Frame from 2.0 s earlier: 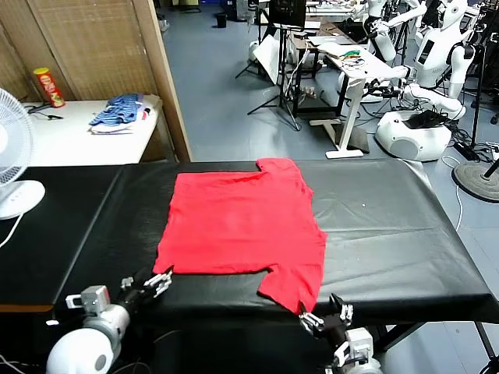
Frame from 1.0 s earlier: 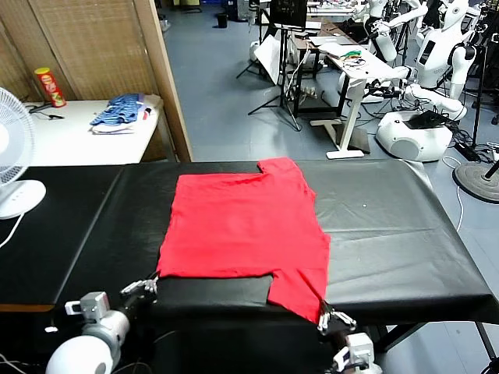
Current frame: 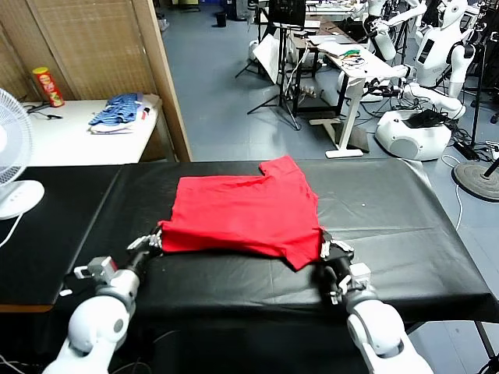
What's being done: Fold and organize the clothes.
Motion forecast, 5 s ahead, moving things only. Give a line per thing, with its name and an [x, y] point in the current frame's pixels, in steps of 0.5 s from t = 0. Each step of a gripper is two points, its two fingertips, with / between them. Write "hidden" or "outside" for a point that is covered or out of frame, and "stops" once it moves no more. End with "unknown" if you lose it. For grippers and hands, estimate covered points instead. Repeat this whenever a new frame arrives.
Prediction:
red T-shirt: [244, 213] [242, 210] [242, 209] [242, 209] [240, 212] [241, 224] [244, 234] stops
robot's left gripper: [161, 226]/[163, 225] [157, 217]/[159, 217] [144, 224]/[169, 220] [151, 241]/[167, 238] [153, 244]/[156, 244] [154, 257]/[156, 257] [152, 278]/[166, 280] [136, 246]/[167, 247] [157, 196]/[182, 194] [170, 195]/[192, 192] [179, 197]/[181, 196]
robot's right gripper: [317, 223]/[314, 224] [312, 209]/[307, 211] [325, 234]/[298, 244] [316, 246]/[305, 250] [317, 250]/[315, 251] [327, 272]/[325, 273] [340, 279]/[322, 287] [350, 217]/[322, 226] [327, 178]/[302, 184] [308, 181]/[286, 185] [295, 185]/[291, 186]

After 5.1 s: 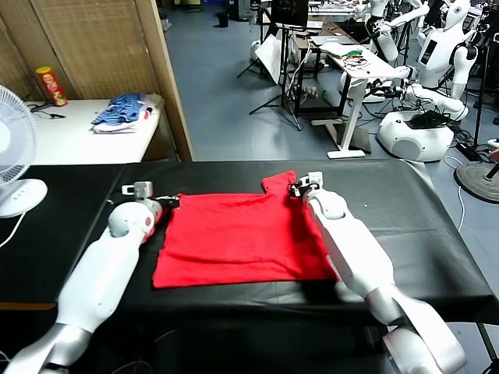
red T-shirt: [246, 236] [244, 235] [242, 240] [242, 249] [242, 250] [242, 250] [242, 249] [241, 247] [240, 246] [240, 247] [209, 245]
robot's left gripper: [179, 196]/[181, 196] [172, 190]/[174, 190] [163, 209]/[166, 209] [163, 235]/[165, 235] [151, 233]/[174, 238] [163, 228]/[188, 226] [171, 227]/[173, 227] [163, 216]/[181, 215] [152, 226]/[177, 224] [159, 243]/[175, 241] [150, 237]/[153, 237]
robot's right gripper: [295, 185]/[293, 185] [304, 179]/[302, 179] [313, 208]/[311, 208] [313, 230]/[311, 230] [338, 213]/[312, 221] [331, 214]/[306, 218] [315, 216]/[313, 216] [324, 219]/[307, 222] [330, 220]/[303, 224] [330, 215]/[302, 220] [335, 213]/[306, 217]

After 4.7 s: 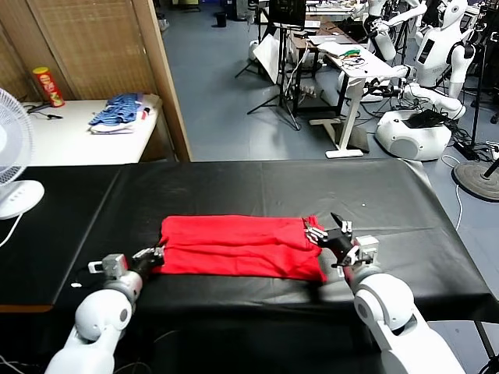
red T-shirt: [239, 247] [182, 243] [196, 242] [210, 241] [218, 241] [217, 243] [217, 243] [218, 242] [218, 241] [200, 238] [157, 228]
robot's left gripper: [165, 244]/[169, 243] [114, 230]/[118, 231] [170, 223]/[173, 223] [223, 232]/[226, 232] [232, 232]/[235, 232] [232, 227]/[250, 221] [179, 226]/[203, 221] [174, 234]/[195, 226] [183, 241]/[196, 233] [173, 232]/[175, 231] [104, 205]/[108, 206]
robot's right gripper: [331, 213]/[303, 218] [336, 214]/[307, 219] [343, 220]/[313, 224] [341, 225]/[312, 229] [333, 228]/[304, 233] [315, 229]/[288, 236] [268, 220]/[242, 232] [267, 218]/[242, 230] [282, 203]/[254, 212] [309, 209]/[280, 216] [325, 222]/[295, 227]

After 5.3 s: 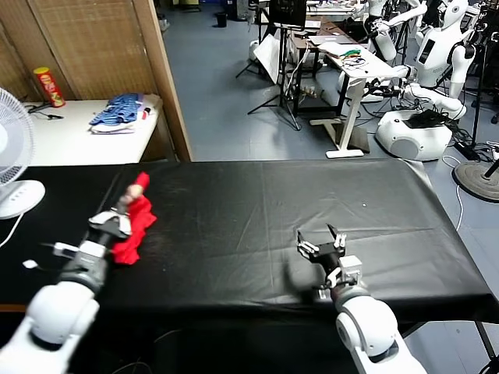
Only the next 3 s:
red T-shirt: [131, 221] [196, 244] [196, 245] [207, 242] [217, 239] [221, 238] [221, 238]
robot's left gripper: [109, 198]/[113, 200] [208, 228]/[215, 230] [204, 225]/[232, 235] [189, 229]/[218, 236] [174, 228]/[204, 234] [158, 248]/[189, 252] [134, 290]/[167, 292]
robot's right gripper: [325, 226]/[296, 231] [329, 235]/[300, 242] [274, 245]/[248, 253] [243, 239]/[231, 243] [268, 214]/[261, 219] [322, 236]/[293, 247] [353, 298]/[316, 304]

